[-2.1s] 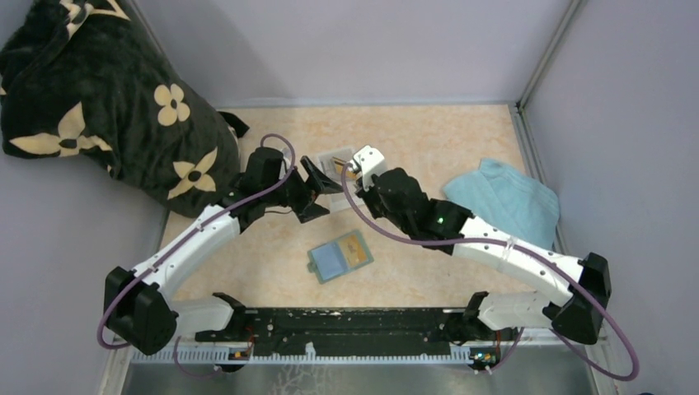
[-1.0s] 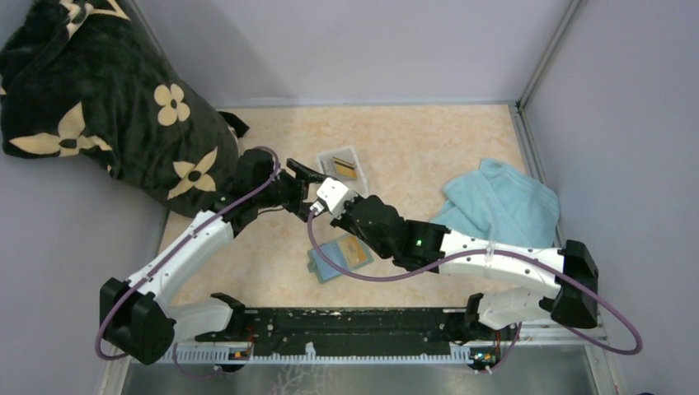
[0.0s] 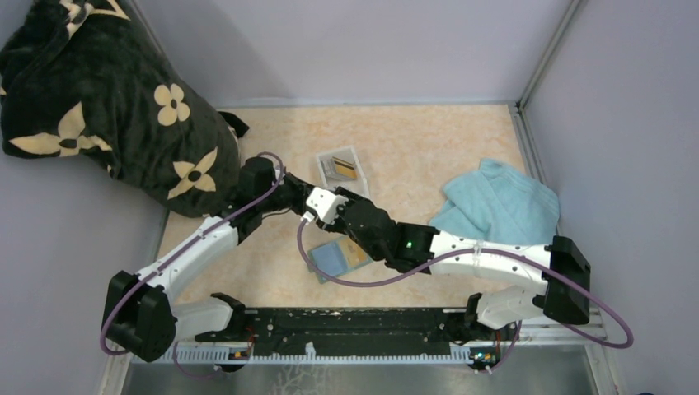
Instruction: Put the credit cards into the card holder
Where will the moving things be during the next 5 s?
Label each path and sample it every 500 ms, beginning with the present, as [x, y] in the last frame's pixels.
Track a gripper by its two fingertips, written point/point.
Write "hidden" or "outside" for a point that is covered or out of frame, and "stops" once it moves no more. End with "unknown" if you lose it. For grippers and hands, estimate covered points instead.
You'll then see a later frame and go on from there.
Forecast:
silver credit card: hidden [331, 184] [327, 192] [326, 193] [325, 193] [324, 193] [325, 194] [327, 194] [328, 194] [334, 202] [338, 217]
robot's left gripper: [337, 193]/[337, 193] [326, 185]/[326, 185] [322, 193]/[322, 193] [322, 191]/[322, 191] [323, 192]/[323, 192] [322, 194]/[322, 194] [321, 193]/[321, 193] [324, 194]/[324, 194] [326, 193]/[326, 193] [321, 206]/[321, 196] [307, 227]/[308, 225]
robot's right gripper: [334, 206]/[342, 192] [339, 202]/[353, 192] [347, 178]/[357, 176] [336, 189]/[343, 190] [332, 189]/[338, 191] [333, 190]/[338, 192] [336, 190]/[341, 191] [334, 192]/[338, 193] [333, 192]/[334, 193] [335, 198]/[335, 198] [349, 222]/[349, 222]

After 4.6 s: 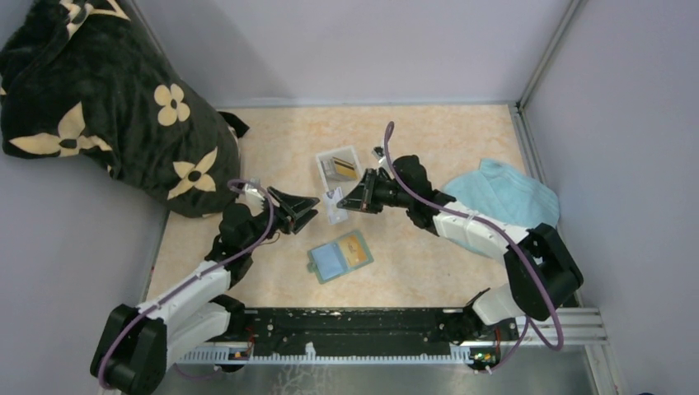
silver credit card: [335, 205] [339, 222] [343, 238] [345, 250] [343, 251] [343, 250] [343, 251] [343, 253] stops
robot's left gripper: [316, 210]/[318, 199] [305, 231]/[305, 231] [301, 252]/[301, 252] [300, 271]/[300, 271] [302, 276]/[302, 276] [306, 275]/[306, 275] [309, 274]/[309, 274] [309, 273]/[309, 273] stops
robot's right gripper: [339, 203]/[339, 203] [349, 227]/[349, 227] [345, 243]/[345, 243] [346, 247]/[346, 247] [345, 250]/[345, 250] [344, 247]/[344, 247] [346, 248]/[346, 248] [346, 251]/[347, 251] stops

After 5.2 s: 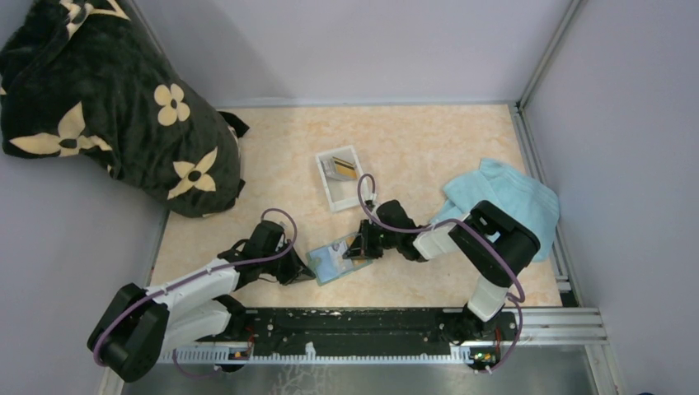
green card holder: [340, 258] [341, 260] [342, 261] [344, 262] [349, 259] [354, 259] [357, 258] [360, 258] [362, 258] [363, 257] [371, 253]
silver credit card: [339, 255] [337, 259] [336, 260] [336, 262] [341, 260] [345, 262] [348, 262] [351, 263] [352, 263] [353, 263] [361, 258]
robot's left gripper: [314, 275]/[314, 275] [315, 275]/[315, 275] [315, 275]/[315, 275] [316, 275]/[316, 275] [317, 273]/[317, 273] [320, 271]/[320, 271] [326, 271]/[326, 271] stops
robot's right gripper: [345, 257]/[345, 257] [345, 258]/[345, 258] [342, 260]/[343, 260] [333, 260]/[343, 260] [340, 258]/[351, 255] [340, 261]/[355, 255] [343, 265]/[363, 255] [342, 267]/[363, 255] [343, 266]/[359, 258] [342, 266]/[363, 255] [354, 262]/[376, 250]

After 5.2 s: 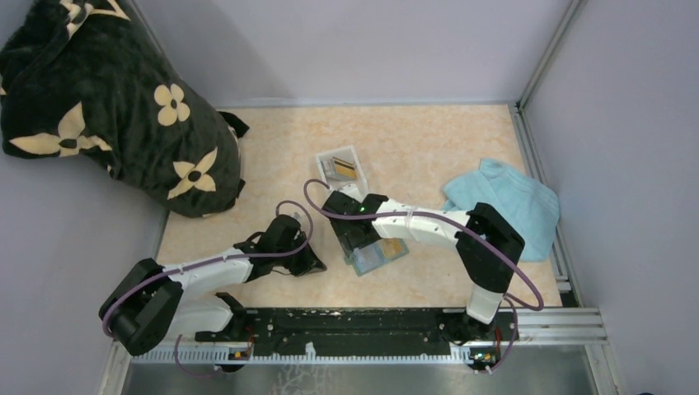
robot's left gripper: [326, 267]/[326, 267] [326, 256]/[326, 256] [321, 248]/[321, 248] [325, 229]/[326, 228] [323, 207]/[325, 205] [326, 193]/[328, 192] [325, 198]/[327, 196] [323, 197]/[325, 196] [321, 195]/[323, 193] stops
robot's right gripper: [354, 246]/[376, 235] [337, 186]/[360, 178] [329, 175]/[349, 169] [331, 171]/[349, 167] [328, 170]/[345, 168] [330, 171]/[342, 169] [329, 172]/[338, 171] [327, 174]/[336, 172] [324, 174]/[333, 173] [325, 175]/[332, 173] [328, 183]/[332, 181]

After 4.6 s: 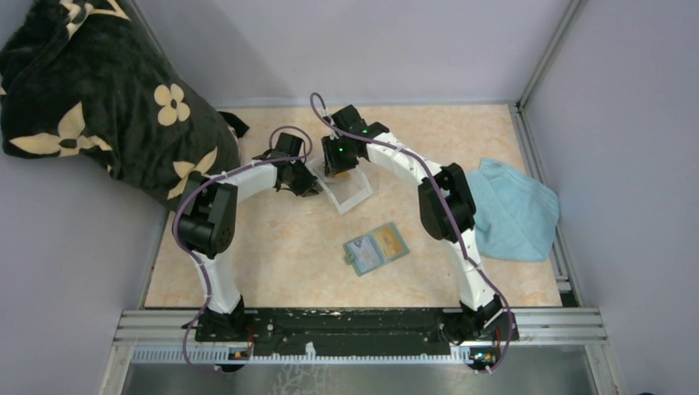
gold credit card: [340, 169] [340, 174] [342, 177] [344, 177] [349, 176] [353, 177] [354, 203] [369, 210] [370, 198] [371, 186] [370, 184]
robot's left gripper: [319, 191]/[321, 189] [319, 190]/[321, 188] [319, 190]/[321, 188] [318, 187]/[320, 185] [311, 182]/[314, 180] [309, 181]/[312, 178] [327, 194]/[330, 189] [334, 210]/[336, 206] [356, 208]/[357, 205] [356, 198]/[357, 195] [359, 193]/[359, 189]
robot's right gripper: [325, 175]/[332, 174] [328, 183]/[332, 182] [338, 177]/[340, 176] [345, 174]/[345, 174] [349, 170]/[350, 170] [356, 175]/[356, 174] [360, 206]/[360, 206] [380, 214]/[380, 213] [388, 194]/[388, 194] [382, 194]/[383, 194] [378, 193]/[378, 193]

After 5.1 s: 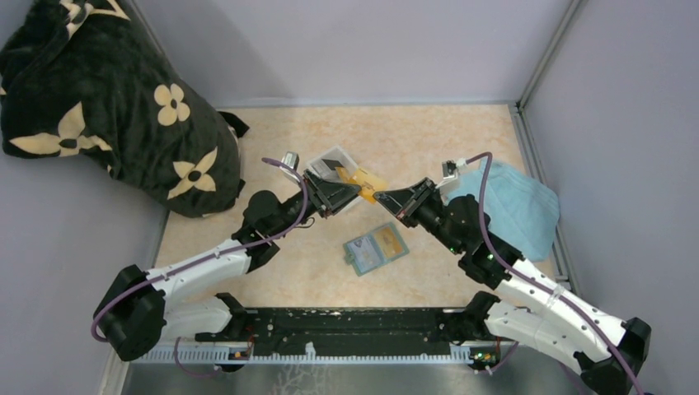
gold credit card: [369, 184] [366, 187] [351, 188] [347, 213] [364, 242] [368, 256] [359, 263] [353, 266] stops
robot's left gripper: [359, 190]/[360, 187] [359, 186]/[359, 186] [347, 185]/[347, 185] [344, 210]/[344, 210] [363, 240]/[363, 240] [369, 250]/[369, 250] [357, 261]/[357, 261] [351, 263]/[351, 263] [348, 261]/[348, 261] stops
robot's right gripper: [376, 192]/[376, 193] [373, 196]/[373, 196] [370, 201]/[381, 206] [386, 225]/[404, 225] [396, 227]/[411, 228] [394, 231]/[408, 231] [393, 236]/[406, 235] stops

